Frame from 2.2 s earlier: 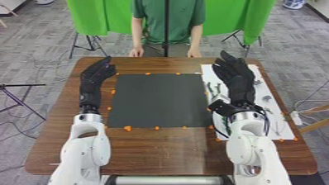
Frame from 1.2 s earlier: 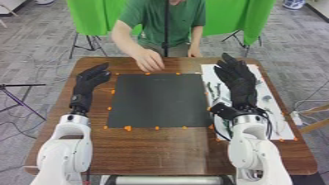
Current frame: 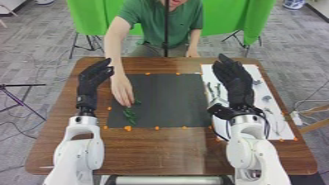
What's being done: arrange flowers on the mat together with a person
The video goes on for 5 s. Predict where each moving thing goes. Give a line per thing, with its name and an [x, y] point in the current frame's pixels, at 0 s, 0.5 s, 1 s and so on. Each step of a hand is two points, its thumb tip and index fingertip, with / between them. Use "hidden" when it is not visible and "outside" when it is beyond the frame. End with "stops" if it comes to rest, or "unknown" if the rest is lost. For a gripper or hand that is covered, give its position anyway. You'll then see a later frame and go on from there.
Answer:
branched sprig with yellow-green buds: [269, 121] [269, 121] [269, 121] hidden hidden hidden [269, 121] [269, 121] [269, 121] [239, 102] [209, 83]
left robot hand: [113, 69]/[110, 59] [111, 70]/[108, 60] [109, 70]/[107, 60] [108, 70]/[106, 60] [107, 70]/[105, 60] [108, 70]/[105, 60] [108, 70]/[105, 60] [108, 70]/[105, 60] [108, 70]/[105, 60] [102, 76]/[98, 66] [95, 82]/[92, 72]
right robot hand: [213, 67]/[221, 54] [213, 67]/[220, 55] [213, 67]/[220, 55] [226, 71]/[233, 61] [248, 78]/[256, 71] [263, 98]/[275, 91] [278, 118]/[294, 112] [274, 121]/[287, 117] [269, 125]/[277, 123] [239, 107]/[247, 104] [209, 89]/[217, 85]
human hand on the left: [133, 102]/[129, 106] [134, 97]/[128, 101] [135, 92]/[127, 95] [138, 62]/[133, 65] [150, 45]/[151, 49] stops

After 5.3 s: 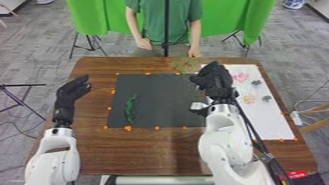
branched sprig with yellow-green buds: [191, 71] [160, 94] [153, 105] [152, 103] [158, 96] [157, 95] [151, 106] [148, 112] [149, 116] stops
left robot hand: [90, 85]/[87, 76] [98, 92]/[95, 84] [103, 93]/[101, 84] [107, 92]/[105, 84] stops
right robot hand: [191, 78]/[199, 73] [165, 98]/[173, 94] [158, 108]/[166, 104] [155, 109]/[162, 105] [161, 102]/[168, 97] [162, 101]/[168, 96] [155, 110]/[162, 103] [152, 115]/[159, 106] [151, 114]/[161, 107] [151, 116]/[166, 109] [152, 116]/[168, 110]

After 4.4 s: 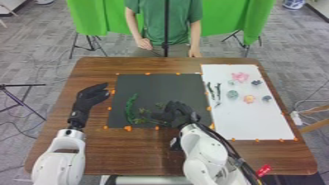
dark green forked sprig: [214, 94] [214, 94] [214, 94] [214, 94] [214, 94] [214, 94] [214, 94] [214, 94] [214, 94] [214, 94] [190, 100]
left robot hand: [109, 92]/[107, 84] [109, 93]/[107, 84] [109, 93]/[107, 84] [109, 93]/[107, 84] [110, 93]/[108, 84] [112, 91]/[111, 82] [112, 97]/[113, 85] [113, 94]/[114, 79] [116, 85]/[116, 74] [103, 91]/[102, 82] [109, 94]/[108, 84]
right robot hand: [151, 116]/[166, 108] [152, 116]/[168, 109] [153, 117]/[170, 110] [151, 118]/[169, 112] [152, 119]/[170, 111] [191, 101]/[196, 90] [218, 87]/[221, 71] [225, 81]/[236, 66] [224, 81]/[235, 67] [215, 82]/[223, 70] [217, 87]/[225, 75]
human hand on the left: [151, 45]/[152, 49] [151, 45]/[152, 49] [151, 45]/[152, 49] [151, 45]/[152, 49] [151, 45]/[152, 49] [151, 45]/[152, 49] [151, 44]/[152, 49] [147, 42]/[146, 47] [145, 47]/[141, 53] [219, 99]/[216, 104] [192, 104]/[190, 109]

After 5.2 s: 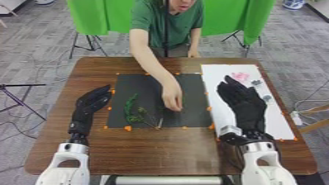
dark green forked sprig: [180, 102] [180, 109] [180, 112] [180, 112] [180, 112] [180, 112] [180, 112] [180, 112] [180, 112] [180, 112] hidden
light blue flower: hidden hidden hidden hidden hidden [232, 95] [232, 95] [232, 95] [232, 95] hidden [125, 79]
left robot hand: [111, 95]/[110, 85] [111, 92]/[110, 83] [111, 90]/[110, 82] [111, 90]/[109, 82] [110, 91]/[109, 82] [110, 92]/[108, 83] [110, 93]/[108, 84] [110, 94]/[108, 85] [97, 95]/[95, 87] [75, 100]/[72, 92] [76, 107]/[72, 100]
right robot hand: [217, 89]/[226, 77] [221, 86]/[230, 73] [220, 86]/[230, 73] [224, 85]/[233, 73] [231, 84]/[241, 73] [234, 86]/[243, 76] [232, 92]/[238, 83] [229, 98]/[233, 89] [219, 85]/[222, 77] [189, 61]/[190, 52] [124, 79]/[120, 71]
human hand on the left: [181, 106]/[179, 110] [180, 103]/[176, 107] [160, 59]/[156, 64] [148, 37]/[146, 41] [150, 41]/[149, 46] [152, 44]/[151, 49] stops

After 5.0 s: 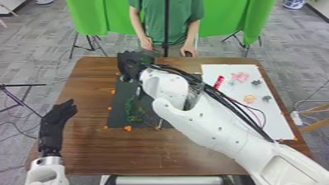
light blue flower: [125, 79] [124, 100] [122, 106] stops
left robot hand: [76, 107]/[72, 100] [80, 103]/[77, 94] [84, 100]/[81, 92] [86, 99]/[83, 91] [87, 99]/[84, 91] [85, 100]/[82, 91] [85, 100]/[82, 92] [94, 101]/[92, 92] [99, 101]/[98, 92] stops
right robot hand: [124, 79]/[120, 71] [123, 100]/[118, 92] [121, 106]/[115, 98] [119, 107]/[113, 99] [118, 107]/[111, 98] [117, 103]/[109, 94] [162, 11]/[160, 2] [202, 66]/[209, 51] [226, 98]/[238, 80] stops
human hand on the left: [152, 44]/[152, 49] [152, 44]/[152, 49] [152, 44]/[152, 50] [152, 44]/[152, 50] [152, 44]/[152, 50] [152, 44]/[152, 50] [153, 44]/[152, 50] [141, 41]/[140, 47] [156, 49]/[156, 55] [211, 77]/[215, 81] [221, 92]/[225, 93]

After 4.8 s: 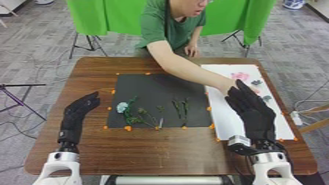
peach flower: hidden hidden [132, 83] [134, 91] stops
left robot hand: [99, 100]/[98, 92] [99, 100]/[98, 92] [98, 100]/[97, 92] [83, 101]/[78, 92] [83, 102]/[79, 94] [86, 102]/[82, 94] [91, 101]/[86, 93] [93, 100]/[89, 92] [93, 100]/[89, 92] [94, 100]/[90, 92] [89, 100]/[85, 91]
right robot hand: [226, 98]/[238, 80] [226, 98]/[238, 80] [227, 98]/[239, 81] [227, 98]/[238, 81] [233, 95]/[242, 80] [278, 80]/[285, 68] [271, 91]/[278, 83] [261, 100]/[267, 92] [260, 101]/[265, 94] [264, 98]/[267, 92] [257, 79]/[260, 73]
human hand on the left: [247, 97]/[252, 98] [183, 84]/[184, 87] [131, 81]/[129, 85] [136, 86]/[130, 91] [140, 10]/[142, 12] [149, 42]/[147, 46] stops

